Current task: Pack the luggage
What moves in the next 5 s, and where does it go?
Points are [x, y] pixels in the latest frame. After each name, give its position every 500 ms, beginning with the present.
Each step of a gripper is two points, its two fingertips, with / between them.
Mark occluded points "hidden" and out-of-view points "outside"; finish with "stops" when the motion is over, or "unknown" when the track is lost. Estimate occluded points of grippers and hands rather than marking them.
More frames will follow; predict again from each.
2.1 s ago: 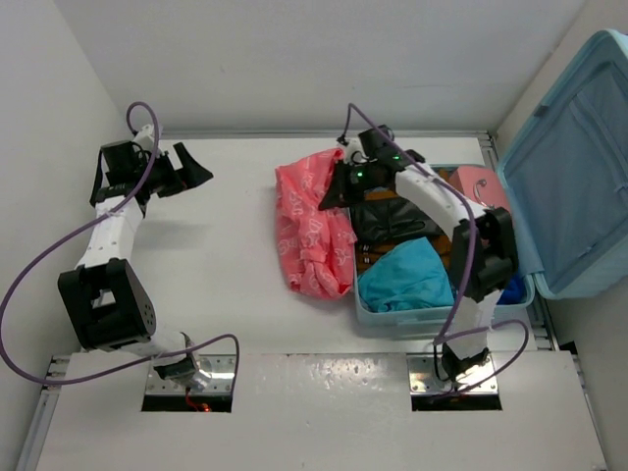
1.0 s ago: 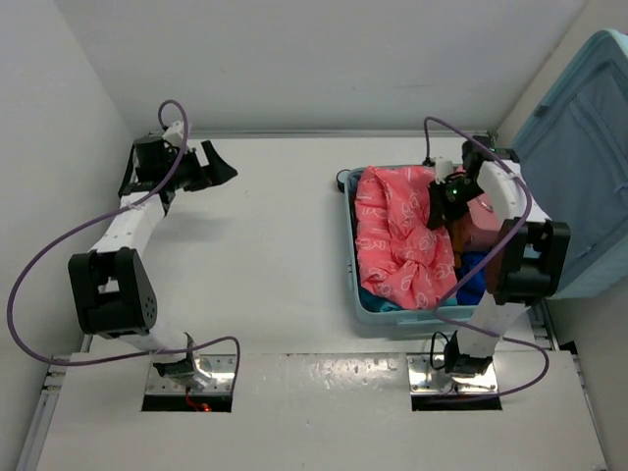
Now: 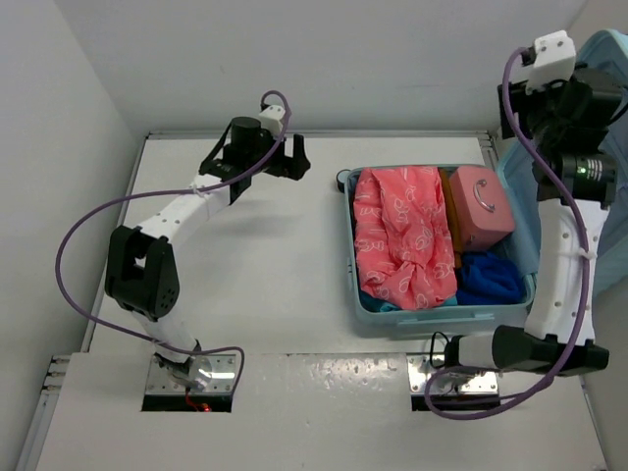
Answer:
pink patterned cloth: [403, 236] [403, 236] [403, 236] [403, 236] [403, 236] [403, 236] [403, 236] [323, 215] [269, 197] [264, 193] [264, 193]
light blue suitcase: [510, 208] [510, 208] [508, 206] [478, 216] [449, 225] [443, 228] [440, 226] [361, 213] [303, 205] [294, 204] [294, 204]
robot's left gripper: [283, 155]/[311, 164] [286, 156]/[314, 167] [286, 156]/[314, 167] [276, 156]/[306, 165] [264, 178]/[294, 186] [264, 183]/[294, 189] [256, 183]/[286, 185] [219, 179]/[245, 169] [167, 165]/[198, 152] [157, 184]/[191, 173] [132, 172]/[161, 158]
robot's right gripper: [511, 107]/[552, 97] [621, 104]/outside outside [412, 146]/[439, 118] [514, 136]/[543, 130] [583, 197]/[611, 199] [525, 251]/[540, 252] [445, 246]/[456, 245] [380, 248]/[385, 244] [405, 239]/[418, 235] [434, 199]/[446, 200]

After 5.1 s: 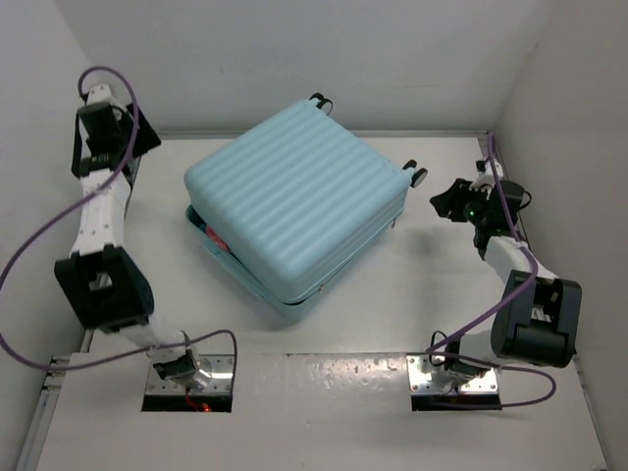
light blue suitcase: [294, 204] [293, 205] [288, 207] [283, 209] [286, 204] [290, 199] [294, 197] [295, 197] [296, 197] [299, 193] [299, 193]
robot's left gripper: [135, 143]/[157, 133] [214, 162]/[220, 161] [219, 155]/[220, 155] [162, 156]/[190, 152] [122, 204]/[123, 204] [207, 235]/[208, 235] [206, 231]/[221, 224] [230, 261]/[240, 252] [238, 260]/[241, 257] [236, 250]/[239, 247] [236, 250]/[239, 247]
robot's right gripper: [431, 198]/[440, 199] [383, 224]/[386, 224] [371, 231]/[374, 230] [367, 230]/[370, 230] [363, 235]/[367, 233] [362, 234]/[367, 232] [365, 232]/[371, 229] [399, 199]/[406, 198] [410, 213]/[417, 213] [395, 251]/[406, 247] [393, 239]/[403, 233]

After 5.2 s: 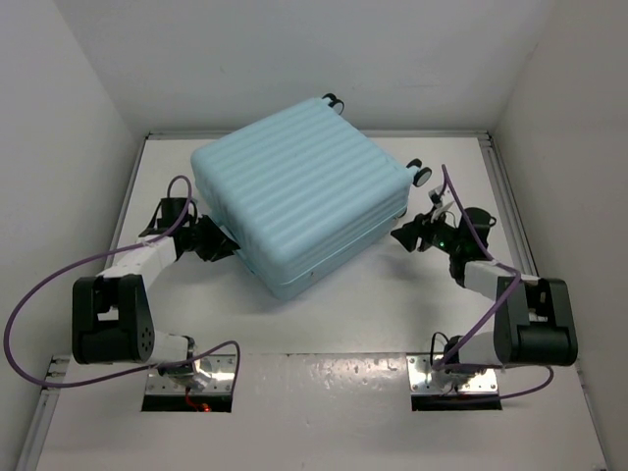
light blue suitcase: [299, 193] [299, 193] [299, 193] [294, 192] [293, 192] [293, 192] [291, 182] [288, 170] [286, 163] [282, 161] [281, 159]
robot's left gripper: [236, 251]/[239, 247] [237, 251]/[240, 247] [236, 251]/[239, 247] [222, 244]/[225, 242] [221, 243]/[225, 240] [221, 242]/[223, 241] [217, 238]/[219, 237] [215, 223]/[217, 221] [215, 211]/[218, 209] [207, 201]/[209, 200] [199, 190]/[211, 186]
robot's right gripper: [391, 231]/[400, 226] [390, 221]/[394, 218] [391, 220]/[391, 220] [394, 221]/[394, 221] [393, 223]/[393, 223] [396, 220]/[396, 220] [398, 215]/[398, 215] [392, 196]/[392, 196] [383, 168]/[383, 168] [366, 159]/[366, 159] [375, 150]/[378, 149]

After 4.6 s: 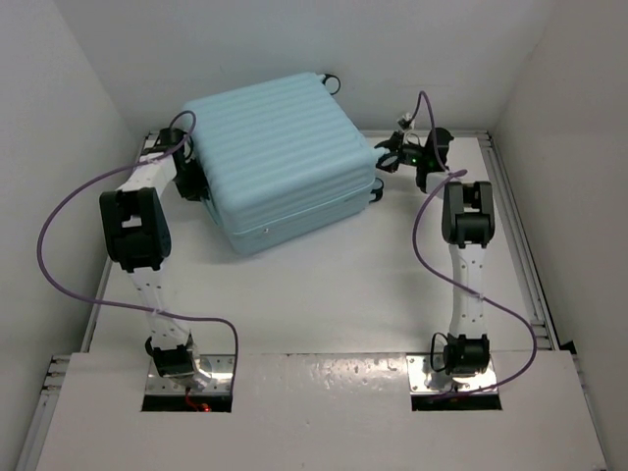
light blue suitcase: [281, 160] [281, 159] [283, 163] [285, 165] [285, 169] [285, 181] [286, 184] [281, 186] [275, 184] [290, 176] [295, 173]
robot's left gripper: [206, 200]/[209, 199] [194, 190]/[211, 184] [184, 200]/[211, 190] [168, 137]/[191, 123] [165, 173]/[187, 154] [183, 162]/[206, 147] [195, 113]/[221, 101] [102, 129]/[141, 114] [144, 259]/[168, 235] [179, 185]/[204, 171] [158, 200]/[186, 183]
robot's right gripper: [364, 159]/[364, 159] [375, 154]/[382, 152] [384, 138]/[393, 135] [376, 138]/[384, 134] [371, 160]/[377, 157] [363, 189]/[367, 183] [355, 236]/[358, 226] [325, 268]/[326, 255] [311, 257]/[312, 240] [368, 231]/[381, 217] [334, 264]/[343, 253]

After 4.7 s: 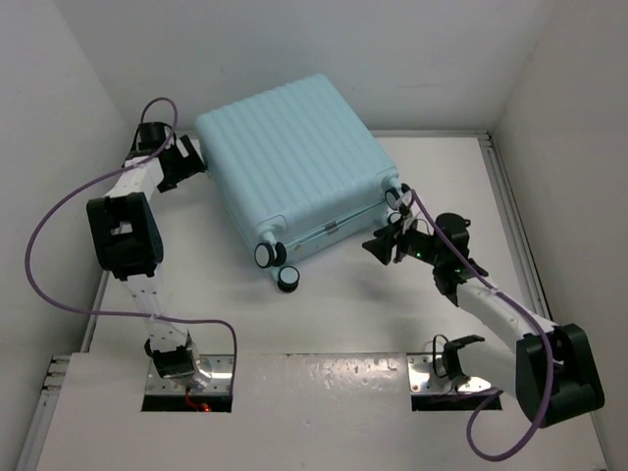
robot's left gripper: [178, 184]/[204, 169] [155, 205]/[185, 190] [163, 214]/[194, 200] [166, 216]/[196, 202] [167, 215]/[196, 201] [168, 215]/[196, 200] [169, 215]/[198, 200] [165, 208]/[195, 193] [151, 205]/[182, 190] [146, 215]/[177, 198] [143, 226]/[175, 209]
robot's right gripper: [362, 244]/[371, 235] [346, 244]/[358, 237] [386, 185]/[414, 174] [386, 185]/[409, 169] [386, 189]/[395, 180] [387, 182]/[397, 172] [388, 178]/[399, 168] [404, 163]/[424, 148] [370, 202]/[371, 201] [327, 286]/[332, 280] [308, 278]/[311, 275]

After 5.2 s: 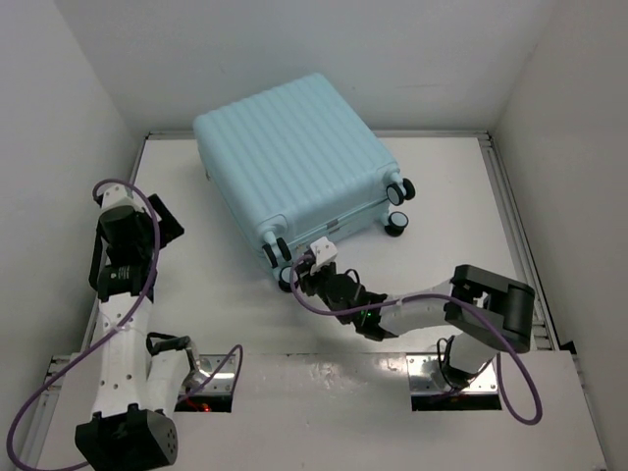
robot's left gripper: [143, 236]/[174, 218] [138, 242]/[169, 223] [136, 246]/[166, 226] [138, 245]/[168, 226] [141, 245]/[171, 226] [162, 234]/[193, 223] [170, 229]/[199, 220] stops
robot's right gripper: [294, 264]/[301, 260] [294, 257]/[302, 253] [296, 249]/[297, 249] [312, 245]/[312, 245] [310, 257]/[319, 252] [321, 269]/[329, 262] [312, 277]/[321, 267] [302, 263]/[312, 251] [295, 262]/[304, 251] [295, 258]/[301, 251] [296, 254]/[300, 250]

